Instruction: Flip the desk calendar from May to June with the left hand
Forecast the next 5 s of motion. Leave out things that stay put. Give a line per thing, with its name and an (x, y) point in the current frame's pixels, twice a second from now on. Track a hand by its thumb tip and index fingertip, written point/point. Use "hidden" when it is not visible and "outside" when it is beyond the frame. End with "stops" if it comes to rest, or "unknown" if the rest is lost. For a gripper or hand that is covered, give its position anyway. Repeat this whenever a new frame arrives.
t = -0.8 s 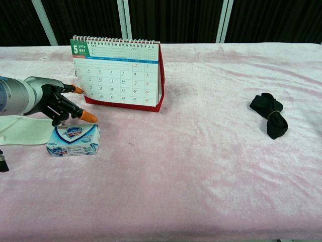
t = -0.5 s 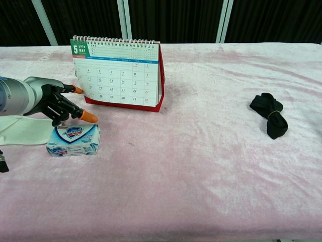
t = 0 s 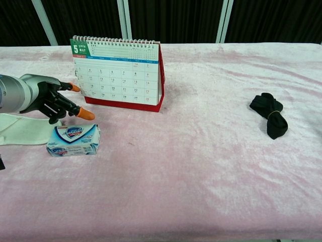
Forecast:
spiral desk calendar: (119, 74) (119, 74) (119, 74) (119, 74) (119, 73) (118, 66) (118, 62) (119, 67) (117, 75) (117, 76) (119, 74)
left robot hand: (94, 117)/(80, 90) (97, 119)/(82, 91) (100, 120)/(86, 91) (106, 119)/(96, 92) (111, 113)/(111, 88) (117, 77)/(124, 33) (117, 57)/(131, 2) (108, 67)/(125, 17) (102, 78)/(117, 34) (103, 68)/(115, 21) (104, 52)/(113, 1)

